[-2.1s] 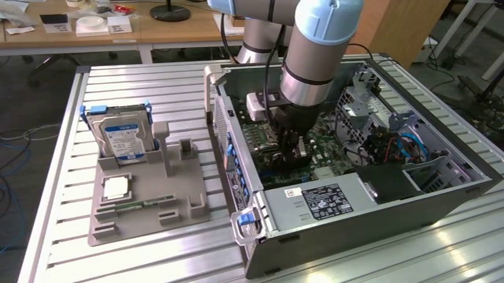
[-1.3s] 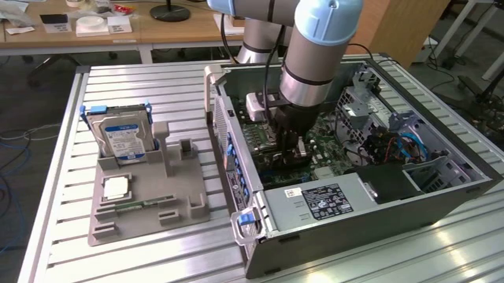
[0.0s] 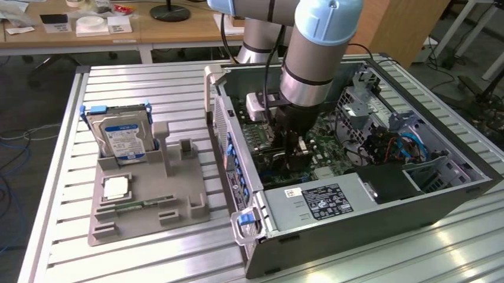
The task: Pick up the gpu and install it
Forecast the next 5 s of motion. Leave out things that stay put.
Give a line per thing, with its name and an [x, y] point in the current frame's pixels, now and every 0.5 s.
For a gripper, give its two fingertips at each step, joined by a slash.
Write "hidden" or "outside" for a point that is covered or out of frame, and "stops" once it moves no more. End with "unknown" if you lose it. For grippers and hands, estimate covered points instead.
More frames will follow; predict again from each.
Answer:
gripper: [277, 148]/[286, 170] [277, 148]/[286, 170] [277, 148]/[286, 170] [277, 147]/[287, 170] [278, 146]/[287, 168] [279, 143]/[288, 166] [279, 140]/[289, 163] [280, 136]/[290, 159] [281, 133]/[291, 156] [282, 130]/[292, 153] [283, 127]/[293, 150]

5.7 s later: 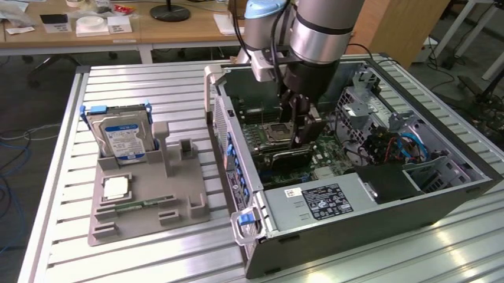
gripper: [284, 124]/[294, 147] [284, 122]/[294, 145] [284, 122]/[294, 145] [284, 122]/[294, 145] [284, 124]/[293, 144] [286, 129]/[291, 141] [288, 133]/[289, 137] stops

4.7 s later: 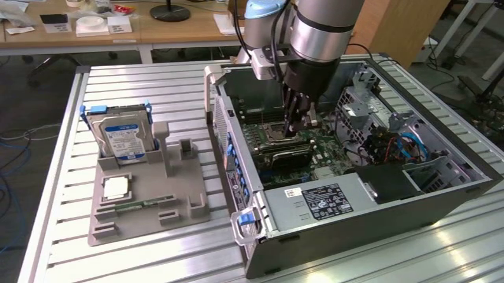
gripper: [288, 135]/[289, 135] [288, 136]/[288, 136] [287, 139]/[287, 139] [287, 142]/[287, 142] [287, 143]/[287, 143] [286, 146]/[286, 146] [285, 148]/[285, 148] stops

